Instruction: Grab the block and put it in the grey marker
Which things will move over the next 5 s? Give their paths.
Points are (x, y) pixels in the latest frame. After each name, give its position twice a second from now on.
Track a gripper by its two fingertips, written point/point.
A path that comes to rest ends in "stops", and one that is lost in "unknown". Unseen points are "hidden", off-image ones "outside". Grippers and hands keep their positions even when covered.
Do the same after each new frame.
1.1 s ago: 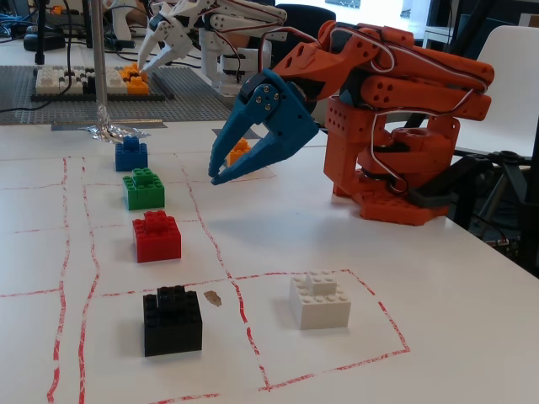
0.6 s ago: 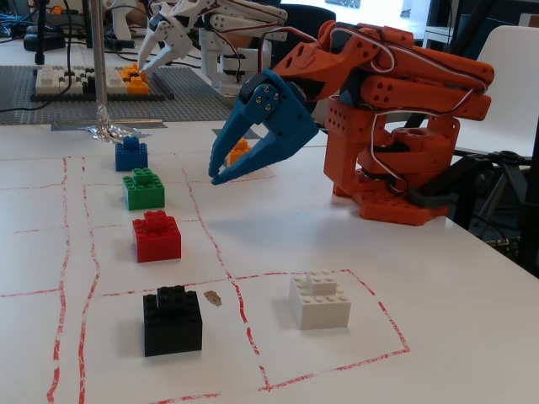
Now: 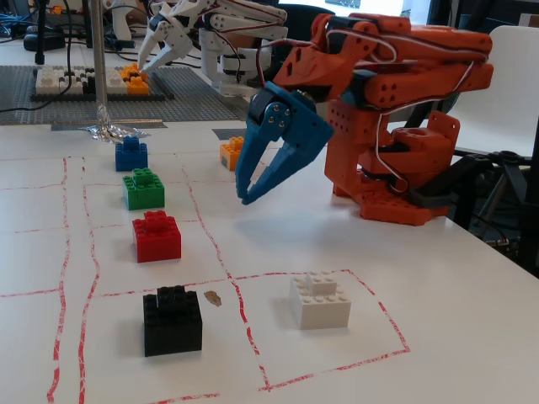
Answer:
red block: (157, 237) (157, 237) (157, 237) (157, 237) (157, 237) (155, 237) (153, 213) (149, 126) (217, 84) (233, 95) (225, 97)
gripper: (250, 204)/(250, 204) (252, 177)/(252, 177) (233, 180)/(213, 167) (222, 220)/(193, 185) (203, 238)/(180, 205) (190, 251)/(172, 227) (191, 253)/(178, 236) (189, 148)/(174, 137) (234, 107)/(229, 98) (248, 113)/(248, 106) (242, 114)/(238, 106)

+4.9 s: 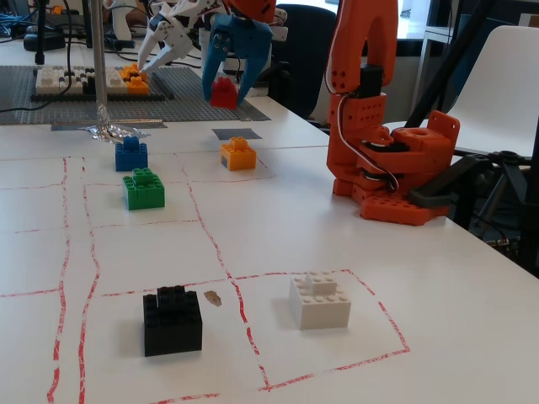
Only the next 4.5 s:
red block: (223, 93) (234, 111) (228, 125) (231, 124) stops
gripper: (239, 110)/(237, 102) (251, 127)/(246, 120) (246, 139)/(241, 132) (254, 137)/(247, 128) (272, 116)/(259, 109) (237, 98)/(235, 94) (180, 102)/(180, 102) (197, 154)/(197, 154) (221, 194)/(221, 194) (220, 185)/(220, 185)

